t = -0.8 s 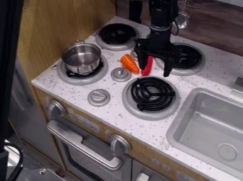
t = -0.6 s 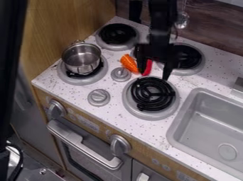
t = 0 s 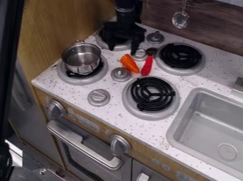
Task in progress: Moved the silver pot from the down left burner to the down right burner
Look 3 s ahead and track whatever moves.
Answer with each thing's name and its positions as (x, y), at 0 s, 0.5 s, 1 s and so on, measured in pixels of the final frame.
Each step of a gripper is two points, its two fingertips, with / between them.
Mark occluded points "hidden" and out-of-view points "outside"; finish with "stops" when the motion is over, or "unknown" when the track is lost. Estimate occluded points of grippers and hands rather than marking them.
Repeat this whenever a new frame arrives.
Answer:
silver pot: (81, 58) (81, 58) (83, 58) (84, 57) (113, 65) (146, 77) (160, 92)
black robot gripper: (111, 50)/(133, 55) (96, 50)/(116, 54) (95, 58)/(109, 61) (98, 62)/(105, 64) (128, 72)/(133, 74) (162, 87)/(167, 89) (176, 104)/(182, 108)

